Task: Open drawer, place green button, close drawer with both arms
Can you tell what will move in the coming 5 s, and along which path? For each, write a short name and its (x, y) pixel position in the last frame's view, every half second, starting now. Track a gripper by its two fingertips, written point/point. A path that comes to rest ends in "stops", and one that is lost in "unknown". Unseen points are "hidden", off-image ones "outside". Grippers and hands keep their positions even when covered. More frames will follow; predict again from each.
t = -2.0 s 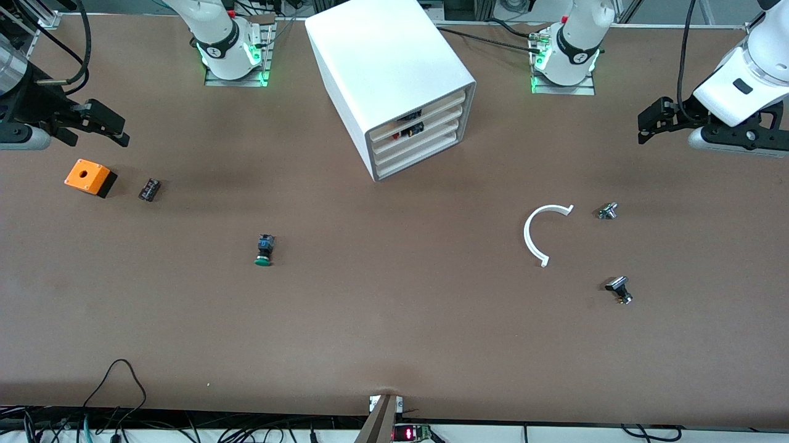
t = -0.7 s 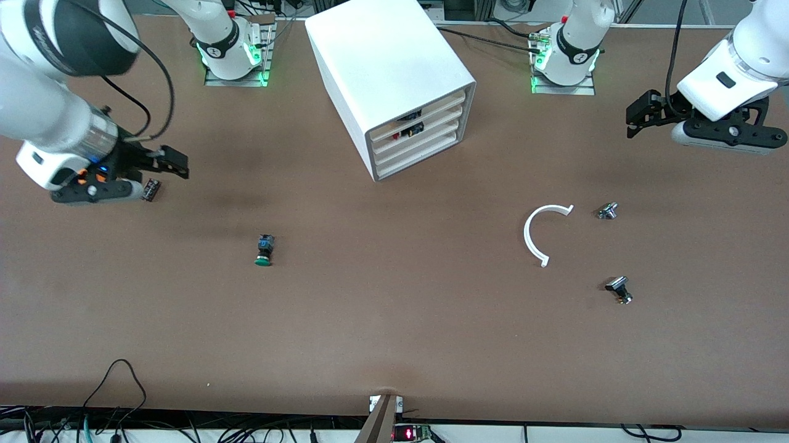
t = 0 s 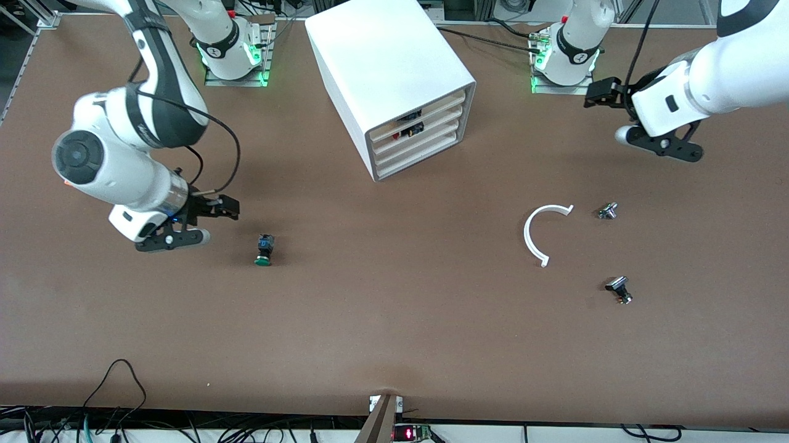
green button: (265, 250) (265, 250) (265, 250) (266, 250) (270, 249) (267, 247) (264, 247) (288, 243) (318, 238) (362, 223) (405, 204)
white drawer: (403, 124) (403, 124) (403, 124) (403, 124) (403, 124) (403, 124) (403, 124) (403, 124) (413, 139) (424, 158) (428, 164)
robot's left gripper: (587, 103)/(629, 116) (531, 102)/(558, 118) (487, 133)/(505, 155) (466, 146)/(478, 169) (447, 155)/(455, 177) (429, 150)/(432, 164) (419, 140)/(422, 148) (420, 140)/(421, 143) (430, 156)/(431, 159) (444, 187)/(445, 190) (448, 188)/(451, 199)
robot's right gripper: (196, 221)/(234, 216) (224, 240)/(258, 235) (252, 246)/(284, 242) (258, 248)/(284, 245) (264, 248)/(275, 247) (259, 242)/(270, 243) (258, 239)/(270, 244) (291, 233)/(301, 241) (320, 228)/(330, 237) (365, 215)/(373, 226) (410, 196)/(417, 206)

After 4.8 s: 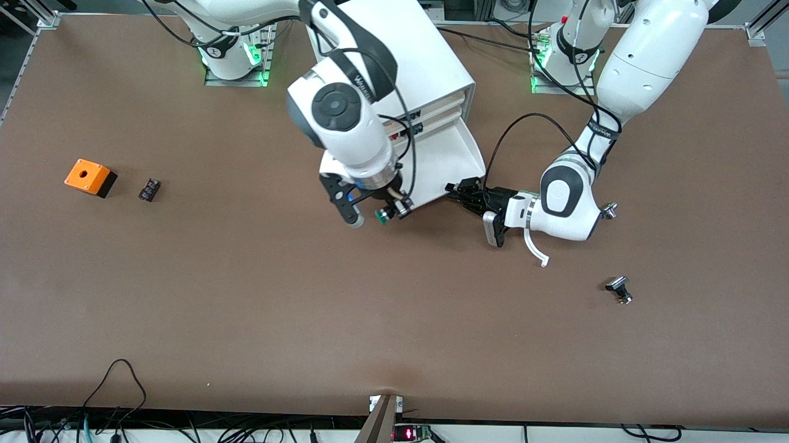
green button: (391, 210) (426, 194) (439, 187) (439, 185) (439, 185) (439, 185) (439, 185) (439, 185) (439, 185) hidden hidden
white drawer: (428, 164) (428, 164) (428, 164) (428, 164) (428, 164) (428, 164) (428, 164) (428, 164) (428, 164) (423, 156) (408, 132)
robot's left gripper: (445, 187)/(447, 193) (462, 182)/(470, 201) (473, 181)/(493, 197) (485, 193)/(521, 203) (521, 215)/(564, 222) (506, 233)/(546, 226) (461, 237)/(492, 224) (442, 216)/(470, 206) (439, 208)/(465, 199) (434, 201)/(459, 191) (419, 170)/(448, 158)
robot's right gripper: (394, 202)/(402, 213) (431, 186)/(437, 196) (437, 183)/(443, 192) (435, 173)/(451, 194) (404, 191)/(427, 216) (331, 212)/(365, 232) (242, 238)/(282, 249) (162, 233)/(203, 238) (110, 197)/(154, 201) (86, 164)/(133, 168) (83, 151)/(130, 155)

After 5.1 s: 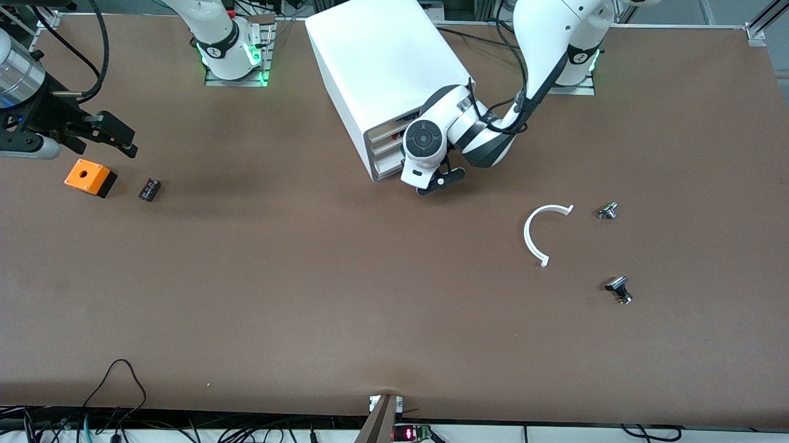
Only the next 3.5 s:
robot's left gripper: (415, 164)/(443, 152) (412, 156)/(439, 142) (418, 157)/(446, 143) (465, 181)/(500, 168) (520, 174)/(564, 165) (592, 152)/(643, 156) (643, 171)/(693, 176) (642, 152)/(692, 156)
robot's right gripper: (85, 151)/(133, 155) (83, 149)/(130, 153) (83, 147)/(130, 151) (81, 143)/(129, 146) (78, 141)/(126, 145) (78, 141)/(125, 145) (77, 141)/(125, 145) (70, 142)/(120, 143)

